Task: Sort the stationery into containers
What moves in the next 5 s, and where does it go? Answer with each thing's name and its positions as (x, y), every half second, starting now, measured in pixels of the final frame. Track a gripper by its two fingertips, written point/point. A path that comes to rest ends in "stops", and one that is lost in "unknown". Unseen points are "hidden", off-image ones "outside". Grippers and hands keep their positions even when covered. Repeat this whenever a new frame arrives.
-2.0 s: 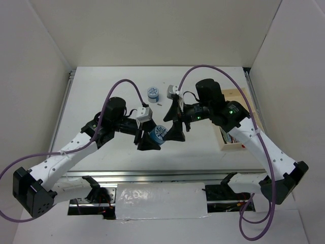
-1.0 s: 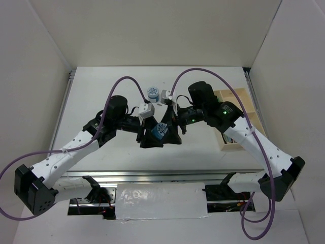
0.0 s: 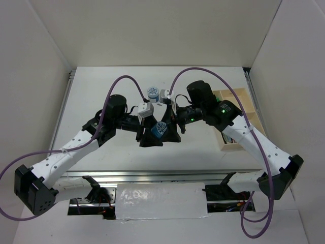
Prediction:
blue jar with patterned lid: (159, 130) (159, 130) (181, 118) (215, 102) (234, 94) (231, 95) (229, 97) stops
robot's left gripper: (164, 131)/(164, 144) (164, 130)/(164, 145) (151, 121)/(156, 133) (132, 108)/(144, 116) (130, 109)/(143, 117) (131, 111)/(144, 117) (132, 111)/(145, 118) (132, 111)/(145, 118) (131, 111)/(144, 118) (131, 109)/(144, 116) (139, 90)/(152, 98)
robot's right gripper: (159, 140)/(159, 125) (159, 139)/(159, 126) (169, 129)/(172, 118) (222, 100)/(234, 97) (229, 91)/(241, 89) (226, 93)/(237, 92) (224, 96)/(235, 95) (223, 98)/(233, 98) (223, 97)/(234, 97) (224, 92)/(236, 92) (230, 76)/(244, 75)

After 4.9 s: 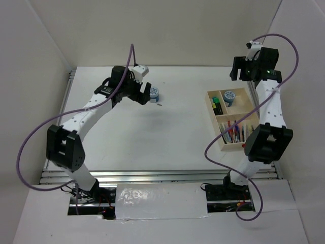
blue jar with patterned lid: (153, 95) (153, 95) (163, 108) (172, 121) (182, 134) (183, 136) (183, 136) (183, 136) (183, 136) (192, 129) (234, 101)
robot's left gripper: (138, 91)/(150, 98) (146, 93)/(158, 100) (152, 92)/(160, 97) (177, 124)/(184, 133) (181, 128)/(188, 140) (174, 104)/(183, 115) (130, 105)/(141, 107) (130, 110)/(141, 113) (129, 108)/(140, 111) (130, 109)/(141, 111) (134, 109)/(144, 112)
robot's right gripper: (230, 75)/(244, 74) (222, 93)/(236, 92) (221, 97)/(234, 95) (219, 100)/(232, 97) (220, 107)/(232, 102) (216, 111)/(228, 105) (183, 136)/(192, 126) (179, 140)/(189, 131) (179, 138)/(188, 131) (184, 132)/(192, 126) (233, 94)/(245, 92)

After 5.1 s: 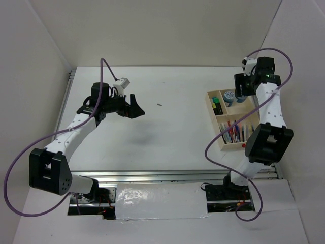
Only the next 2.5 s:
blue jar with patterned lid: (242, 95) (245, 99) (243, 100) (241, 103) stops
robot's left gripper: (134, 109)/(145, 112) (134, 109)/(144, 112) (134, 109)/(144, 112) (133, 109)/(144, 112) (133, 109)/(143, 112) (120, 105)/(133, 107)
robot's right gripper: (236, 94)/(248, 93) (240, 98)/(251, 96) (239, 98)/(250, 97) (236, 101)/(247, 101) (233, 102)/(247, 102) (238, 87)/(253, 86)

